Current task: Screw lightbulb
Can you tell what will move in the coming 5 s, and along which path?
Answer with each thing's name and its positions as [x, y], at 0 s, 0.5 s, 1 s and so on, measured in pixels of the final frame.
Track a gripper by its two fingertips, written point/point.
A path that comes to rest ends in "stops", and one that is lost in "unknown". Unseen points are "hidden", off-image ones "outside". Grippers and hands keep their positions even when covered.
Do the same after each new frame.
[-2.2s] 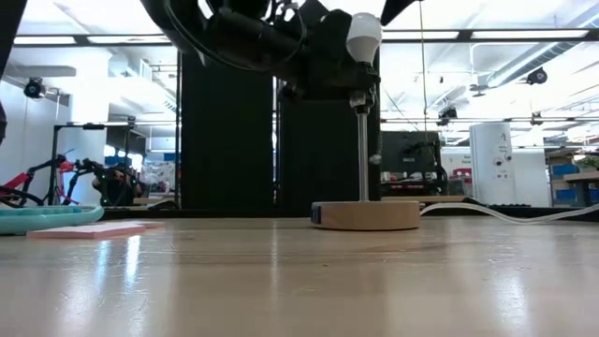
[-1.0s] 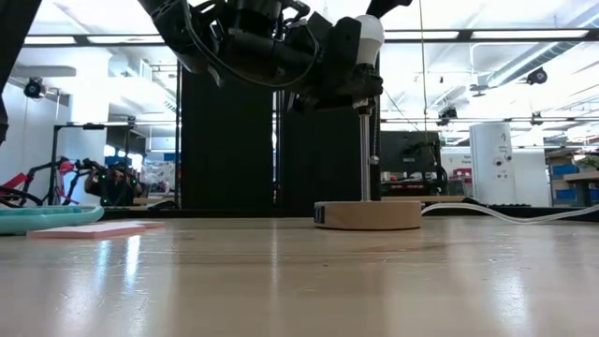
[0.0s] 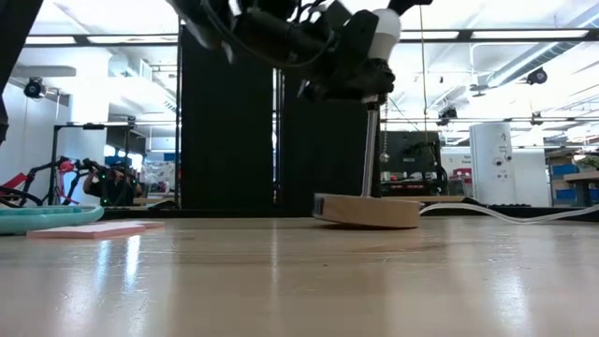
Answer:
table lamp with round wooden base: [369, 157] [369, 149] [371, 140] [370, 139] [372, 137] stops
white light bulb: [384, 34] [393, 25] [393, 19] [394, 18] [396, 16] [400, 13] stops
robot's left gripper: [379, 88]/[391, 82] [384, 79]/[397, 73] [385, 72]/[399, 65] [385, 74]/[398, 66] [387, 70]/[401, 62] [393, 67]/[406, 57] stops
robot's right gripper: outside/[390, 27] [378, 5]/[401, 35] [383, 18]/[403, 43] [382, 17]/[403, 43] [383, 17]/[402, 43] [404, 13]/[389, 38] [410, 22]/[381, 37] [405, 19]/[384, 38] [407, 26]/[369, 33] [406, 12]/[385, 37] [380, 6]/[407, 37]

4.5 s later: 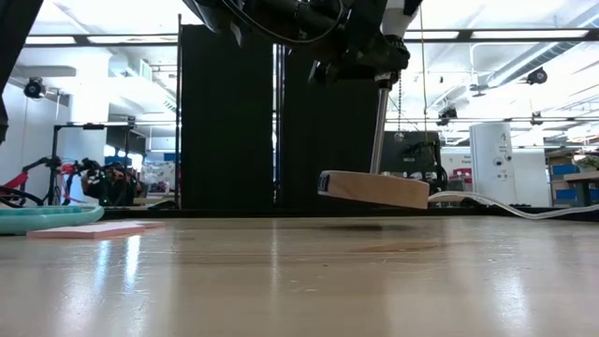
robot's right gripper: [404, 9]/[387, 36] [380, 7]/[407, 37] [386, 11]/[400, 33] [409, 15]/[383, 28] [406, 9]/[382, 30] outside/[408, 28] [373, 4]/[408, 30] [379, 11]/[397, 31] [413, 6]/[384, 19] outside/[393, 19] outside/[417, 26]

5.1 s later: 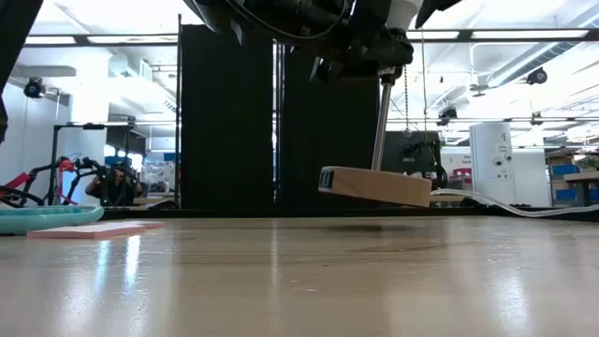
robot's right gripper: outside/[419, 28] outside/[421, 26] [390, 3]/[414, 24] [420, 5]/[392, 21] [418, 7]/[386, 23] outside/[401, 15] outside/[423, 20] outside/[415, 22] [386, 5]/[407, 28] [411, 12]/[389, 27] outside/[420, 31]

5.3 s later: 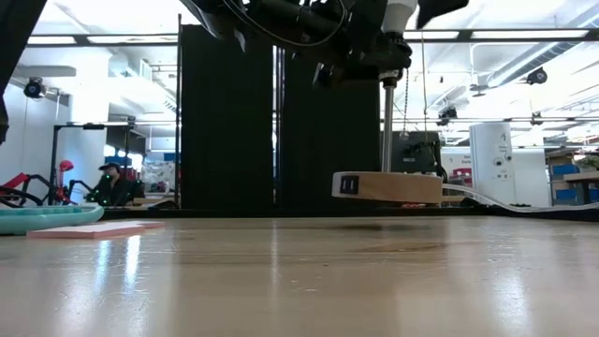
table lamp with round wooden base: [387, 132] [383, 134] [384, 134] [382, 136] [378, 141] stops
white light bulb: [397, 9] [392, 13] [395, 11] [399, 13] [397, 18] [395, 17] [393, 16] [392, 18] stops
robot's left gripper: [396, 67]/[408, 57] [393, 68]/[406, 59] [394, 68]/[406, 59] [394, 68]/[406, 59] [393, 75]/[405, 66] [390, 76]/[402, 68] stops
robot's right gripper: outside/[413, 23] [375, 9]/[411, 37] [374, 11]/[403, 35] [386, 4]/[395, 31] [397, 8]/[370, 18] outside/[394, 7] outside/[404, 16] [371, 4]/[398, 30] [371, 11]/[395, 34] [376, 8]/[406, 36] [375, 13]/[398, 36]

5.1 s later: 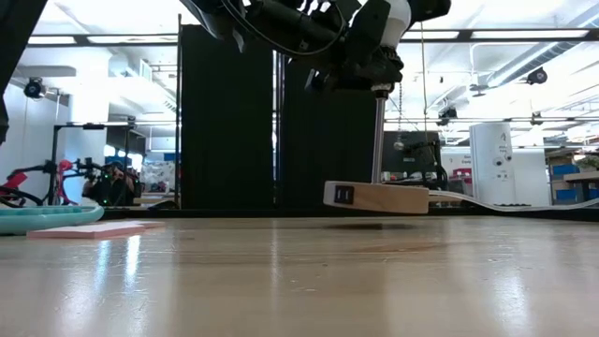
table lamp with round wooden base: [377, 144] [378, 144] [379, 143] [383, 140] [382, 137] [381, 146] [381, 151] [382, 153] [383, 155] [386, 155] [389, 154]
robot's left gripper: [388, 78]/[400, 70] [391, 74]/[403, 66] [391, 74]/[403, 66] [390, 73]/[403, 65] [385, 74]/[398, 66] [382, 85]/[396, 79] [383, 88]/[397, 83] [383, 89]/[397, 84] [393, 89]/[405, 84] [409, 76]/[417, 71] [405, 79]/[414, 74]
robot's right gripper: [378, 12]/[396, 36] [405, 13]/[377, 25] [404, 15]/[376, 25] [396, 10]/[381, 34] outside/[391, 32] [379, 10]/[408, 38] [364, 26]/[395, 48] [368, 36]/[394, 54] [392, 31]/[387, 51] [422, 32]/[388, 41] [413, 34]/[382, 43]

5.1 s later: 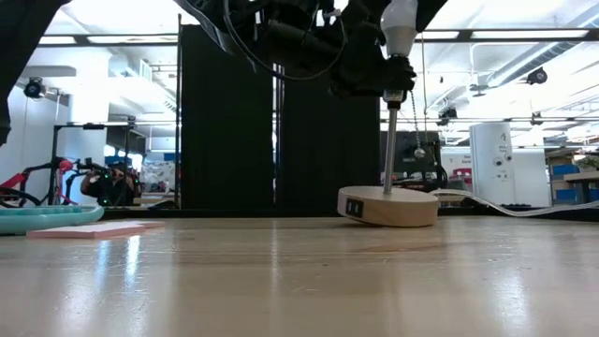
table lamp with round wooden base: [389, 154] [389, 153] [389, 153] [388, 153] [388, 153] [389, 153] [385, 145] [375, 129] [371, 118] [373, 114] [398, 128]
white light bulb: [400, 26] [400, 26] [400, 26] [400, 25] [401, 25] [401, 24] [404, 22] [406, 14] [405, 7] [404, 3] [410, 10]
robot's left gripper: [405, 79]/[416, 72] [404, 90]/[407, 79] [393, 98]/[387, 90] [411, 90]/[397, 82] [421, 85]/[398, 79] [423, 80]/[402, 76] [416, 79]/[405, 74] [411, 73]/[406, 66] [410, 54]/[402, 47] [414, 48]/[406, 42] [428, 62]/[424, 57]
robot's right gripper: [413, 34]/[382, 44] [413, 33]/[382, 44] [416, 33]/[384, 44] [417, 27]/[385, 42] [417, 26]/[385, 41] [417, 25]/[386, 40] [416, 26]/[388, 42] [411, 21]/[393, 36] [419, 8]/[390, 18] [415, 1]/[384, 9] [423, 9]/[394, 22]

